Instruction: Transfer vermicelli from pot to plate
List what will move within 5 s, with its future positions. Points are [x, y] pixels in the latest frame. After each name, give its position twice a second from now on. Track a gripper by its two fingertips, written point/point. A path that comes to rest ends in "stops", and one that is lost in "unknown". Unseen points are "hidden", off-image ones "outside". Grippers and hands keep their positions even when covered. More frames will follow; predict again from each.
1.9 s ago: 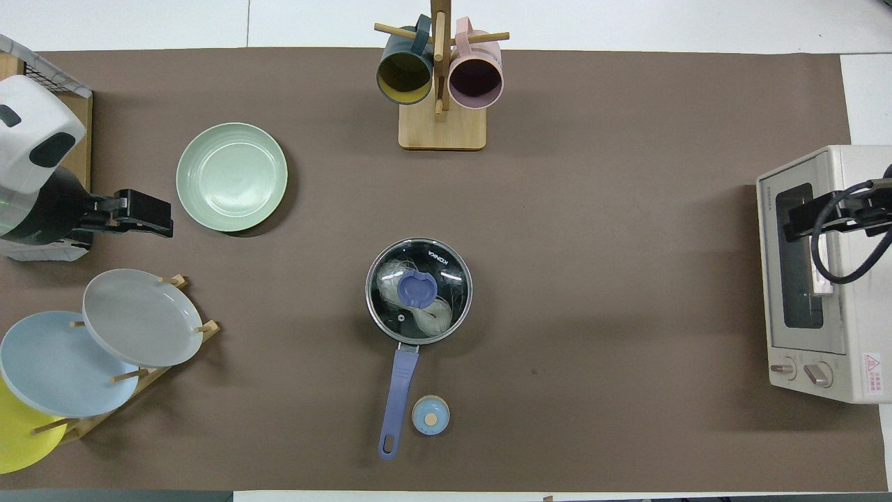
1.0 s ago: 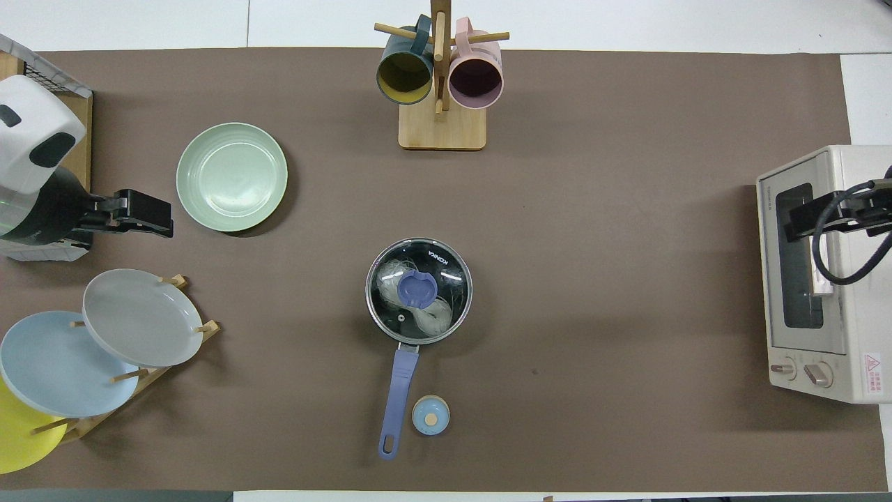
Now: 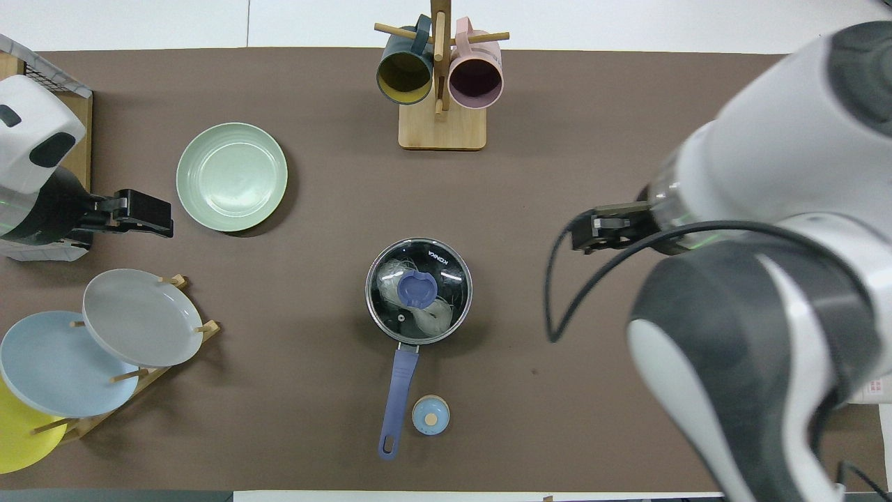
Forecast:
glass lid with blue knob: [418, 290] [418, 290] hidden hidden hidden hidden hidden hidden [541, 210] [604, 207] [639, 209]
robot's left gripper: [163, 226]/[87, 232] [163, 226]/[87, 232] [163, 226]/[87, 233] [163, 226]/[87, 233] [163, 226]/[87, 233] [163, 226]/[87, 233] [163, 226]/[87, 233] [162, 226]/[86, 233] [196, 228]/[120, 233] [389, 271]/[328, 277] [434, 284]/[383, 292]
robot's right gripper: [658, 242]/[584, 245] [492, 248]/[427, 244] [440, 271]/[381, 268] [439, 287]/[383, 285] [445, 296]/[393, 294] [440, 301]/[395, 300] [436, 301]/[399, 301] [458, 270]/[418, 271] [578, 210]/[538, 216] [659, 186]/[623, 198] [669, 208]/[636, 220]

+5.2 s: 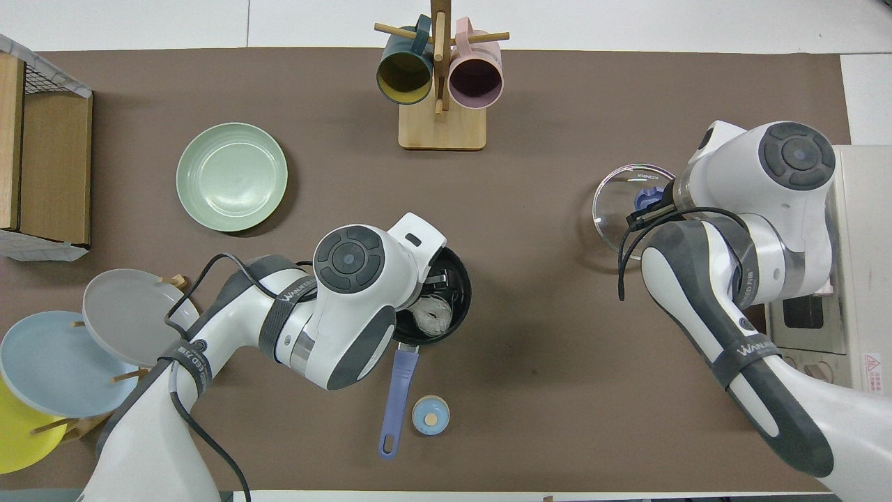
white vermicelli bundle: [415, 297] [418, 298] [421, 298] [416, 303] [352, 264] [246, 206] [217, 177] [227, 173] stops
robot's left gripper: [437, 283]/[387, 290] [441, 287]/[396, 293] [421, 284]/[410, 286] [413, 284]/[403, 285] [349, 244]/[339, 246] [201, 179]/[192, 181] [207, 159]/[199, 159] [220, 151]/[212, 151] [228, 154]/[207, 154] [175, 156]/[115, 158] [121, 197]/[47, 202]
robot's right gripper: [669, 209]/[636, 221] [663, 217]/[632, 229] [664, 220]/[628, 234] [687, 207]/[637, 226] [760, 204]/[698, 219] [835, 246]/[759, 256] [842, 248]/[769, 253] [860, 241]/[785, 245] [865, 240]/[790, 243] stops

